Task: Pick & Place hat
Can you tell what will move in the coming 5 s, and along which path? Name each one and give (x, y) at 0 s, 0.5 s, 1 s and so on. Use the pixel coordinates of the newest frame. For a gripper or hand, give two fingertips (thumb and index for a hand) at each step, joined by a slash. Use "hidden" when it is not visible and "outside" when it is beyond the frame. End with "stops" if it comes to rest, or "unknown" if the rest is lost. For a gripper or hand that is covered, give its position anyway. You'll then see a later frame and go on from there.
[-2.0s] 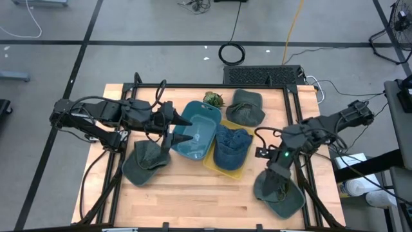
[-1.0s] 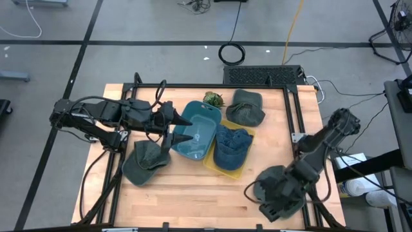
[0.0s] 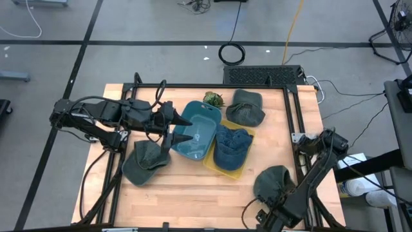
dark green baseball cap: (279, 192) (279, 192) (279, 192) (280, 192) (280, 187) (282, 177) (280, 169) (260, 151) (243, 142) (226, 129) (212, 116)
robot's left gripper: (193, 124)/(193, 138) (193, 124)/(193, 138) (193, 124)/(193, 138) (193, 124)/(193, 138) (193, 124)/(193, 138) (193, 124)/(193, 138) (193, 124)/(193, 138) (193, 124)/(193, 138) (193, 125)/(193, 138) (191, 127)/(191, 140) (166, 111)/(165, 126)
robot's right gripper: (266, 211)/(279, 199) (267, 211)/(279, 200) (268, 207)/(280, 197) (272, 203)/(276, 200) (278, 193)/(278, 193) (281, 178)/(281, 178) (284, 175)/(284, 175) (268, 160)/(268, 160) (255, 155)/(255, 155) (234, 141)/(234, 141) (220, 125)/(220, 125)

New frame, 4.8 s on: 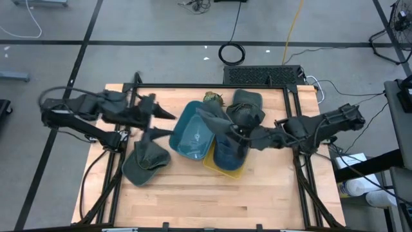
dark green baseball cap: (216, 119) (205, 110) (199, 113) (196, 121) (197, 122) (197, 125) (196, 128) (195, 131) (195, 131) (195, 130) (195, 127)
robot's left gripper: (177, 119)/(176, 133) (151, 105)/(150, 119) (140, 104)/(139, 118) (140, 104)/(139, 118) (148, 105)/(147, 120) (154, 96)/(155, 117) (167, 94)/(168, 116) (182, 105)/(181, 126) (187, 110)/(186, 126) (185, 117)/(185, 119) (182, 116)/(182, 117)
robot's right gripper: (226, 132)/(226, 132) (212, 121)/(212, 121) (206, 118)/(206, 118) (207, 129)/(207, 129) (208, 129)/(208, 129) (208, 130)/(208, 130) (208, 133)/(208, 133) (208, 136)/(208, 136) (208, 137)/(208, 137) (207, 135)/(207, 135) (207, 133)/(206, 130)

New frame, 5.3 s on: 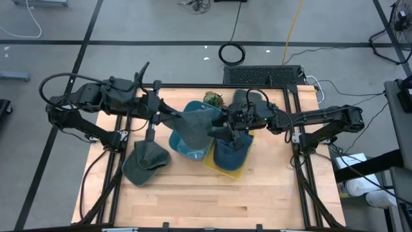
dark green baseball cap: (193, 126) (185, 131) (180, 133) (183, 129) (191, 125) (195, 129) (196, 134) (196, 136) stops
robot's left gripper: (181, 115)/(181, 117) (176, 121)/(176, 123) (172, 123)/(172, 124) (179, 116)/(178, 117) (187, 113)/(186, 114) (192, 120)/(191, 121) (194, 127)/(193, 128) (195, 129)/(195, 130) (200, 125)/(199, 126) (202, 126)/(202, 127) (203, 128)/(202, 129)
robot's right gripper: (208, 132)/(205, 124) (214, 125)/(212, 112) (240, 116)/(234, 100) (259, 111)/(250, 95) stops

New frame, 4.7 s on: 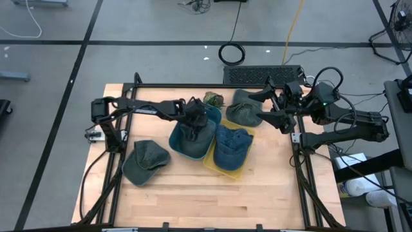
robot's left gripper: (203, 127)/(203, 128) (203, 127)/(202, 130) (203, 122)/(203, 134) (204, 118)/(205, 132) (204, 113)/(204, 129) (191, 106)/(189, 123) (180, 104)/(177, 120) (181, 104)/(178, 120) (181, 104)/(178, 120) (181, 104)/(178, 119) (181, 99)/(177, 115)
robot's right gripper: (257, 112)/(249, 96) (257, 112)/(249, 96) (257, 112)/(249, 96) (257, 112)/(249, 97) (254, 113)/(247, 98) (253, 113)/(247, 95) (249, 116)/(245, 99) (248, 118)/(248, 99) (261, 112)/(261, 93) (269, 117)/(263, 102) (276, 124)/(267, 111)

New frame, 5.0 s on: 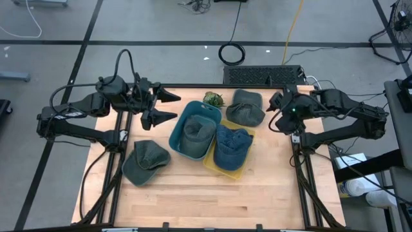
dark green baseball cap: (245, 109) (245, 109) (245, 109) (245, 109) (245, 109) (243, 108) (243, 108) (243, 107) (243, 107) (243, 105) (245, 98)
human hand: outside outside outside outside outside (273, 231)/(271, 226) (273, 228)/(274, 222) (276, 229)/(276, 223) (279, 230)/(279, 224) (281, 231)/(283, 225) (286, 231)/(288, 227)
robot's right gripper: (276, 124)/(267, 111) (276, 125)/(266, 115) (271, 127)/(260, 118) (268, 122)/(258, 113) (262, 114)/(252, 107) (261, 110)/(251, 102) (260, 108)/(252, 101) (256, 105)/(255, 104) (256, 103)/(256, 103) (255, 101)/(255, 101) (261, 96)/(261, 96)

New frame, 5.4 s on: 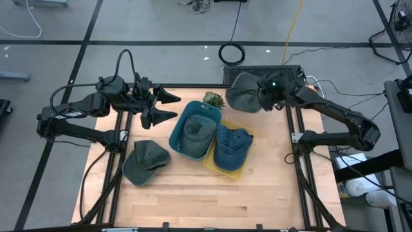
dark green baseball cap: (245, 93) (239, 84) (239, 81) (237, 87) (226, 106) (219, 127) (220, 128) (220, 125) (214, 128) (203, 143) (197, 151)
robot's left gripper: (181, 100)/(177, 114) (181, 100)/(177, 114) (181, 100)/(177, 114) (181, 100)/(177, 114) (181, 100)/(177, 114) (181, 100)/(177, 114) (181, 98)/(178, 114) (181, 101)/(176, 117) (181, 104)/(176, 123) (174, 101)/(170, 122) (171, 113)/(168, 131)
robot's right gripper: (261, 90)/(261, 90) (257, 81)/(257, 81) (258, 79)/(258, 79) (256, 89)/(256, 89) (241, 110)/(241, 110) (231, 134)/(231, 134) (229, 147)/(229, 147) (229, 144)/(229, 144) (223, 142)/(223, 142) (213, 158)/(213, 158) (202, 159)/(202, 159)

